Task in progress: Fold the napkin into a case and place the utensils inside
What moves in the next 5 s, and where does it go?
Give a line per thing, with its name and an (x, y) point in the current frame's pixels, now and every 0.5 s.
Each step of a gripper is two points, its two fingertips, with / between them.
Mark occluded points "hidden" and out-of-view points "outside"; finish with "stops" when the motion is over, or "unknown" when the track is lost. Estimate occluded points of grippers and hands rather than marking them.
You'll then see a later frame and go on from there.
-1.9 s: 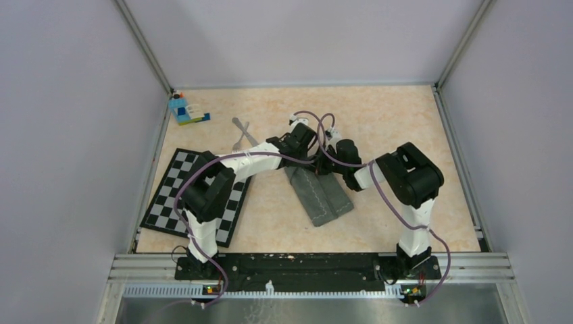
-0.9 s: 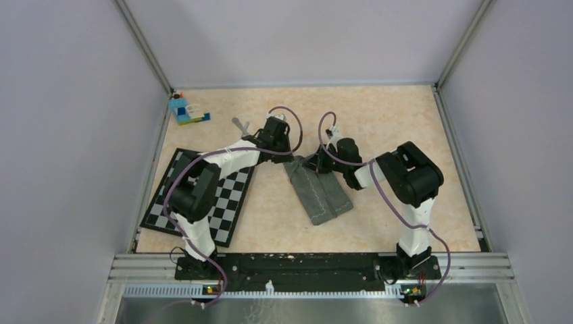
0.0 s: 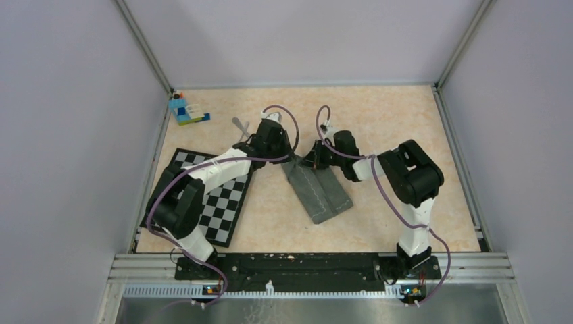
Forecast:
robot's left gripper: (289, 157)/(294, 156) (283, 164)/(287, 163) (290, 166)/(290, 166) (290, 165)/(290, 165) (291, 165)/(291, 165) (291, 165)/(291, 165) (287, 166)/(295, 165) (291, 179)/(306, 180) (292, 197)/(311, 200) (302, 205)/(323, 206) (276, 187)/(297, 184)
robot's right gripper: (299, 163)/(299, 163) (295, 166)/(296, 166) (295, 165)/(295, 165) (300, 159)/(308, 158) (289, 184)/(289, 184) (299, 213)/(299, 213) (313, 207)/(316, 206) (322, 193)/(328, 193) (318, 192)/(330, 194) (342, 190)/(354, 193) (312, 212)/(324, 214)

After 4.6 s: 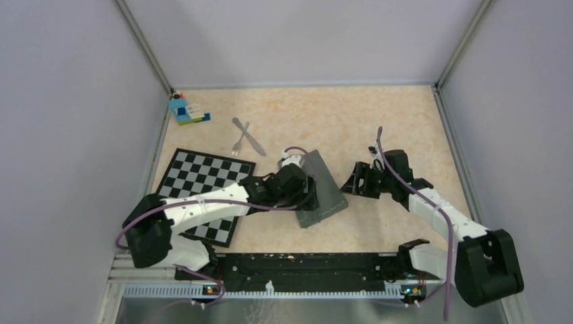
robot's left gripper: (297, 204)/(318, 204) (275, 188)/(296, 184) (274, 189)/(295, 186) (273, 188)/(295, 184) (283, 190)/(301, 187) (296, 184)/(301, 183) (296, 186)/(300, 185) (297, 186)/(300, 185) (299, 187)/(300, 186) (294, 177)/(308, 177) (312, 202)/(331, 206)
robot's right gripper: (340, 190)/(353, 192) (310, 214)/(322, 217) (308, 218)/(317, 220) (311, 213)/(311, 213) (322, 209)/(322, 209) (326, 207)/(326, 207) (318, 200)/(326, 198) (297, 208)/(297, 208) (310, 228)/(313, 226) (344, 192)/(351, 196) (337, 200)/(348, 205)

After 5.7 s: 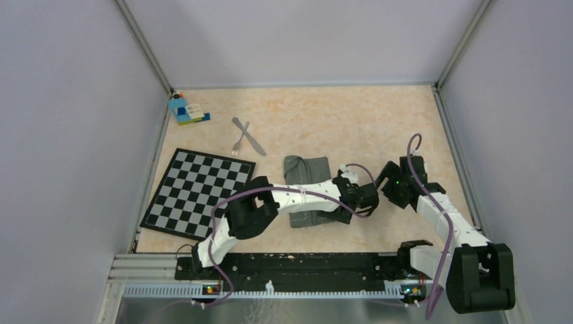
dark grey cloth napkin: (311, 192) (309, 192) (308, 192) (308, 193) (308, 193) (322, 193) (328, 194) (322, 195) (317, 196) stops
robot's left gripper: (323, 214)/(337, 218) (319, 217)/(319, 217) (321, 216)/(321, 216) (320, 216)/(320, 216) (321, 217)/(321, 217) (339, 215)/(339, 215) (345, 221)/(345, 221) (334, 225)/(334, 225) (312, 224)/(325, 226) (297, 204)/(306, 202) (313, 201)/(317, 200)
robot's right gripper: (372, 186)/(389, 198) (348, 187)/(362, 196) (323, 186)/(332, 194) (320, 183)/(327, 189) (323, 178)/(326, 181) (337, 173)/(337, 173) (350, 176)/(350, 176) (327, 178)/(328, 178) (319, 176)/(319, 176) (320, 176)/(320, 176) (313, 172)/(313, 172)

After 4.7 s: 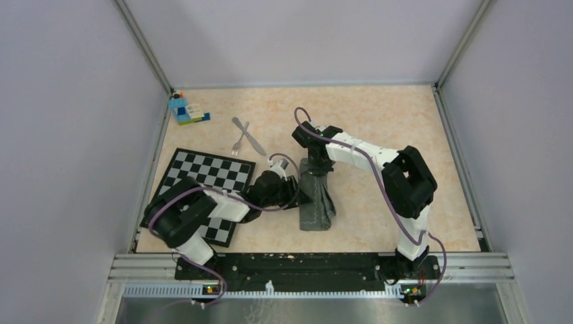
dark grey cloth napkin: (315, 196) (318, 196) (313, 196) (312, 196) (310, 196) (308, 196) (308, 193) (307, 192) (307, 192) stops
robot's left gripper: (306, 201)/(312, 200) (313, 201)/(316, 200) (293, 194)/(302, 190) (299, 190)/(303, 188) (298, 191)/(301, 190) (286, 198)/(297, 194) (296, 195)/(306, 191) (297, 193)/(299, 192) (298, 194)/(298, 194) (289, 195)/(300, 193) (294, 166)/(313, 162)
robot's right gripper: (319, 175)/(320, 175) (310, 177)/(310, 177) (306, 181)/(307, 181) (299, 182)/(300, 182) (297, 183)/(298, 183) (294, 182)/(294, 182) (294, 179)/(294, 179) (293, 175)/(304, 183) (307, 190)/(309, 190) (311, 216)/(311, 216) (312, 212)/(312, 212)

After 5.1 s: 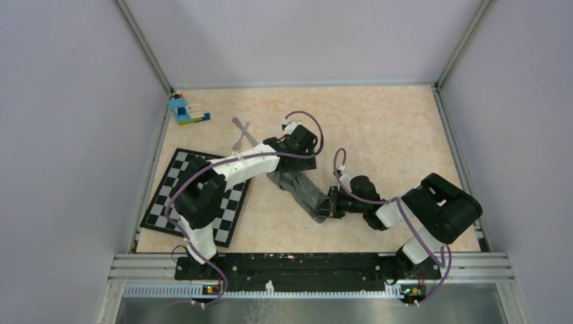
dark grey cloth napkin: (302, 192) (304, 193) (300, 198) (301, 199) (303, 200) (310, 194) (320, 193) stops
robot's left gripper: (291, 168)/(311, 166) (290, 174)/(297, 173) (279, 186)/(279, 186) (285, 180)/(285, 180) (285, 193)/(286, 192) (281, 209)/(290, 204) (296, 184)/(301, 181) stops
robot's right gripper: (312, 212)/(312, 212) (313, 212)/(313, 212) (314, 214)/(315, 214) (298, 192)/(301, 191) (314, 210)/(316, 210) (324, 208)/(325, 208) (329, 209)/(330, 209) (318, 202)/(325, 200) (315, 164)/(329, 164) (310, 164)/(313, 163) (307, 166)/(312, 165)

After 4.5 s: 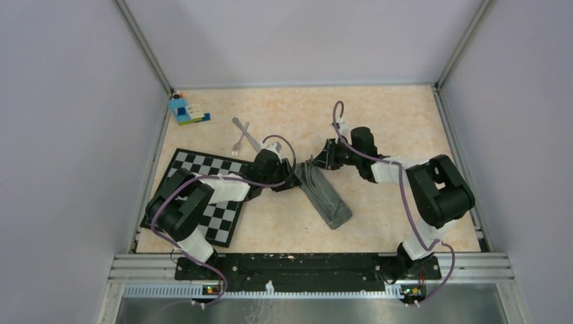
robot's left gripper: (294, 185)/(301, 183) (295, 185)/(301, 183) (295, 185)/(301, 183) (295, 185)/(301, 183) (295, 184)/(301, 182) (290, 184)/(301, 181) (298, 169)/(304, 169) (296, 173)/(302, 174) (295, 174)/(298, 174) (292, 172)/(298, 174) (293, 172)/(293, 172)

